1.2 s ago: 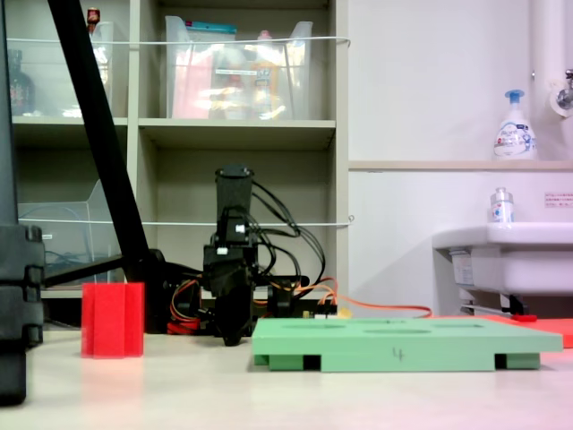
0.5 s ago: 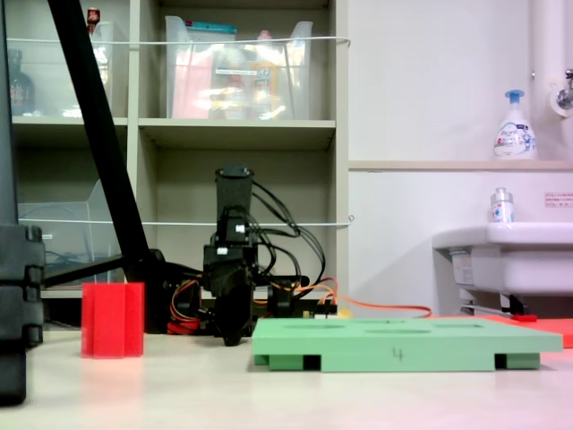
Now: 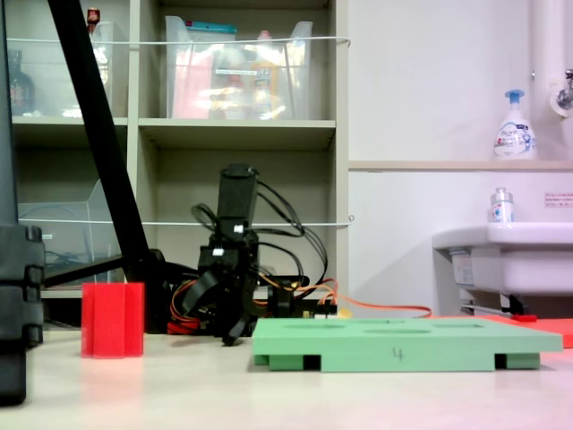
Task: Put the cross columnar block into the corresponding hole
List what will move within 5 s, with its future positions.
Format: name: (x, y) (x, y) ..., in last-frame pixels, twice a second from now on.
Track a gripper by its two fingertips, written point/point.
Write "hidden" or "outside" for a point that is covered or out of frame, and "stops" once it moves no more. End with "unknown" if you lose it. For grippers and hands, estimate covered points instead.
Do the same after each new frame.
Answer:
red cross-shaped block: (113, 320) (113, 320) (113, 320) (113, 320) (113, 320) (150, 301) (213, 270) (283, 251) (382, 283) (385, 285) (387, 287)
black robot gripper: (185, 314)/(227, 344) (167, 245)/(221, 256) (110, 219)/(188, 249) (62, 241)/(169, 280) (59, 287)/(155, 309) (103, 284)/(188, 300) (179, 249)/(252, 266) (258, 229)/(322, 244) (353, 271)/(418, 274) (356, 273)/(421, 278) (358, 275)/(423, 281)

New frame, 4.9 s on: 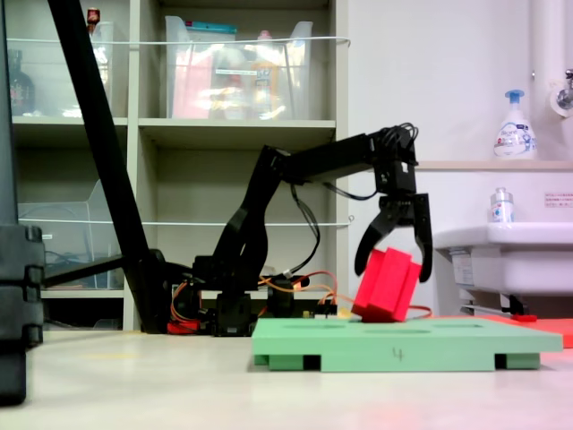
red cross-shaped block: (387, 287) (388, 283) (383, 280) (372, 283) (374, 285) (379, 291) (384, 297) (381, 304) (378, 310) (376, 315) (376, 315)
black robot gripper: (358, 275)/(423, 281) (359, 271)/(423, 275) (354, 268)/(418, 272) (345, 270)/(408, 275) (347, 272)/(410, 278) (351, 279)/(416, 285) (355, 285)/(421, 293) (341, 223)/(386, 228) (326, 162)/(350, 163) (306, 136)/(314, 134) (264, 251)/(270, 251)

